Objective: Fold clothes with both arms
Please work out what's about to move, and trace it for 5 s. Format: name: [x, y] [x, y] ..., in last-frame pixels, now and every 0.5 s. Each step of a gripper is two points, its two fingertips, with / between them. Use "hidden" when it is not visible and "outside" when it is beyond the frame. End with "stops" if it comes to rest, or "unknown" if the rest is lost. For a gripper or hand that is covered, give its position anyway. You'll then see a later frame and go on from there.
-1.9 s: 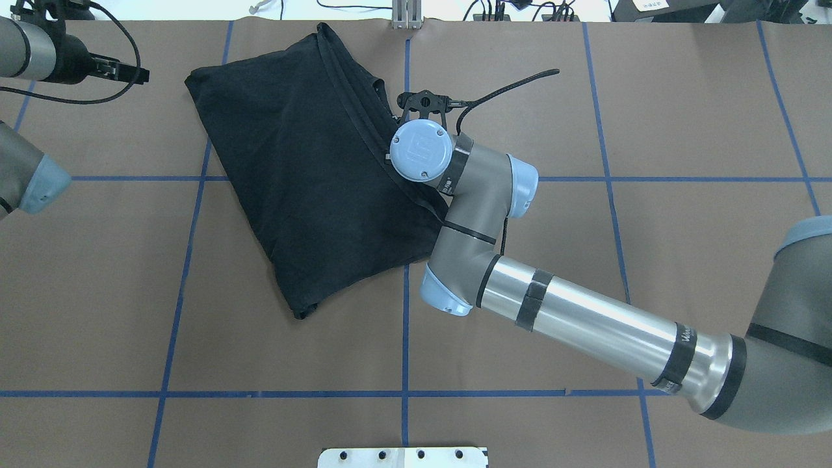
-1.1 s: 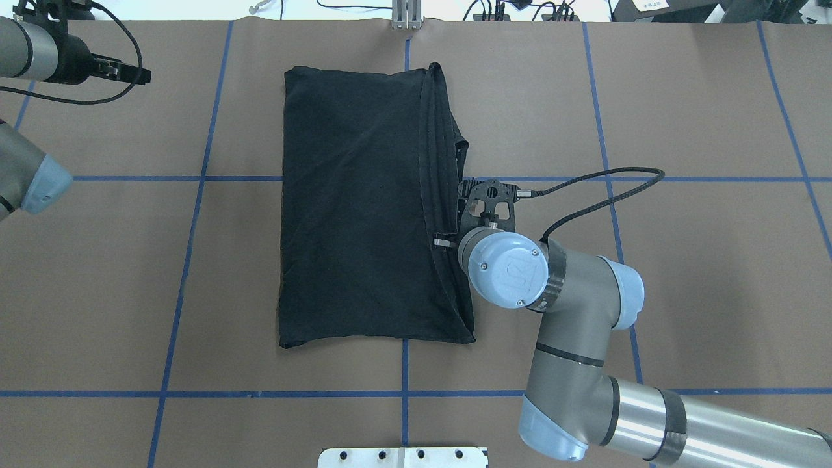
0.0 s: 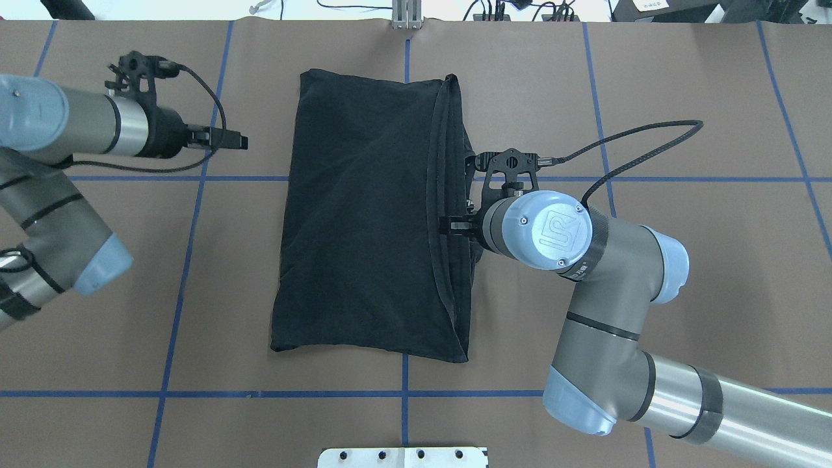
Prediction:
robot's left gripper: [205, 141]/[245, 144] [239, 258]/[282, 259] [266, 331]/[308, 331] [279, 335]/[304, 335] [269, 334]/[294, 334] [274, 336]/[291, 336] [286, 334]/[287, 334] stops
robot's right gripper: [457, 226]/[504, 226] [463, 223]/[514, 224] [464, 224]/[515, 224] [463, 225]/[514, 225] [462, 226]/[514, 227] [458, 233]/[510, 234] [443, 270]/[493, 276] [439, 292]/[481, 300] [444, 287]/[481, 294] [444, 283]/[477, 289] [446, 283]/[472, 287]

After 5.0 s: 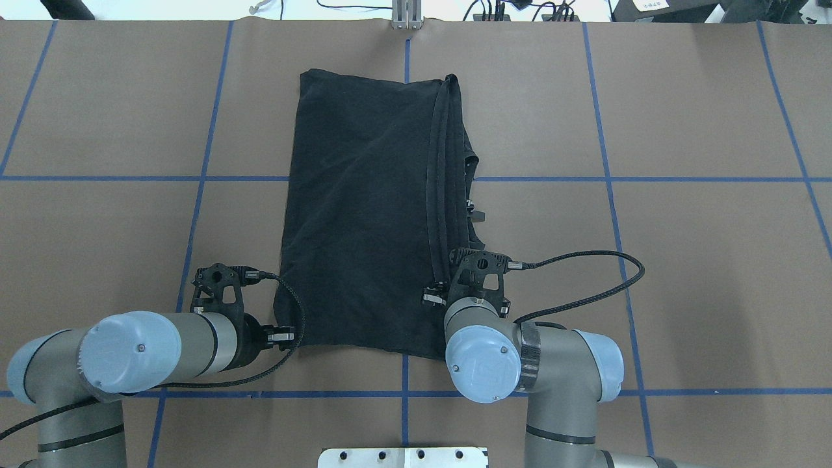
black shirt: [376, 216] [376, 216] [376, 216] [376, 216] [376, 216] [381, 226] [390, 236] [399, 240] [393, 210] [391, 189] [395, 177]
robot's left gripper: [286, 333]/[287, 333] [286, 332]/[287, 332] [286, 332]/[287, 332] [286, 332]/[287, 332] [287, 331]/[287, 331] [289, 331]/[290, 331] [279, 347]/[279, 347] [292, 301]/[292, 301] [294, 192]/[295, 192] [303, 130]/[303, 130] [306, 100]/[318, 100]
robot's right gripper: [446, 283]/[473, 287] [453, 284]/[459, 285] [452, 284]/[464, 285] [449, 283]/[473, 286] [460, 283]/[462, 283] [459, 279]/[461, 279] [476, 305]/[477, 305] [480, 261]/[481, 261] [475, 196]/[477, 196] [463, 157]/[465, 158] [460, 118]/[472, 120]

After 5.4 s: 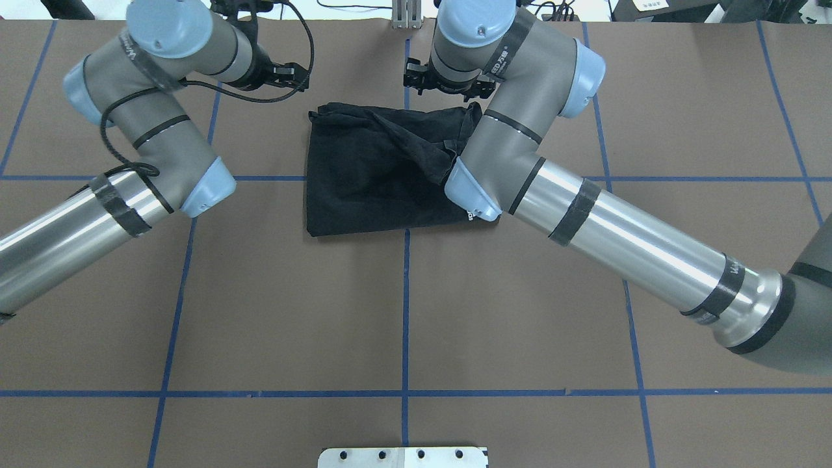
black shirt: [398, 168] [398, 167] [399, 166] [400, 165] [406, 160] [411, 155] [417, 150] stops
robot's left gripper: [262, 84]/[301, 87] [232, 84]/[278, 91] [231, 84]/[277, 91] [228, 83]/[274, 90] [226, 81]/[273, 89] [222, 80]/[270, 88] [177, 95]/[229, 107] [34, 110]/[93, 136] outside outside outside
robot's right gripper: [423, 95]/[461, 100] [381, 164]/[416, 168] [393, 178]/[419, 180] [422, 137]/[446, 140] [436, 60]/[458, 65] [424, 39]/[456, 44] [437, 65]/[484, 69] [573, 123]/[626, 115] [787, 179]/outside outside outside

